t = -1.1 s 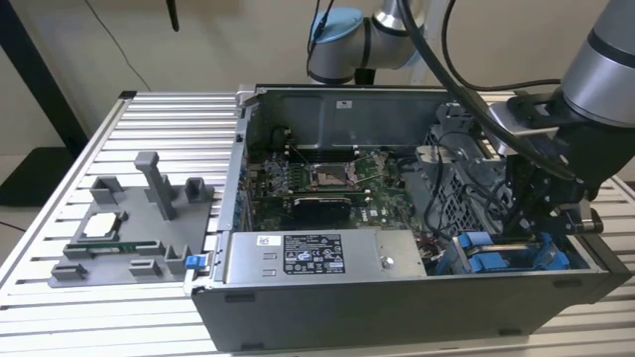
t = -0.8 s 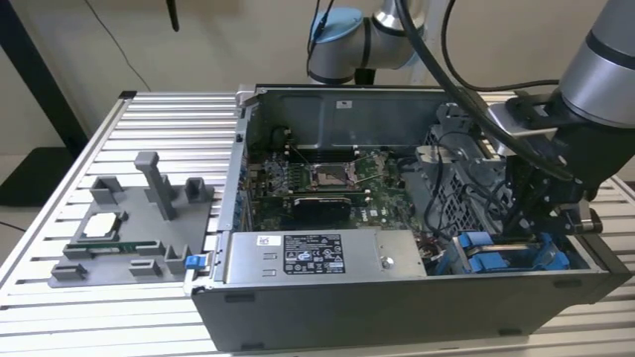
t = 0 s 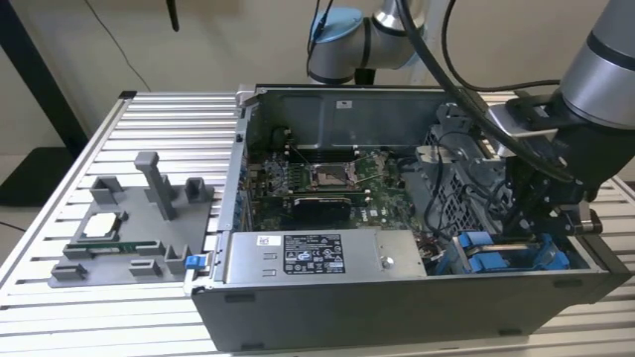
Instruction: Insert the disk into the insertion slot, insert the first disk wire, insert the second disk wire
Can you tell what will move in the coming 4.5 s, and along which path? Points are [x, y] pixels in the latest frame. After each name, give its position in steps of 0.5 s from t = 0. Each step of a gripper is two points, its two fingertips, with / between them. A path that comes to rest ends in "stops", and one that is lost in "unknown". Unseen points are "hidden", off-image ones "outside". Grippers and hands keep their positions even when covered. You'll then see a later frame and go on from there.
gripper: [513, 227]/[513, 227] [515, 226]/[515, 226] [514, 226]/[514, 226] [513, 227]/[513, 227] [513, 228]/[513, 228] [512, 230]/[512, 230] [502, 193]/[537, 253] [510, 182]/[547, 242] [515, 174]/[554, 235] [520, 166]/[560, 227]

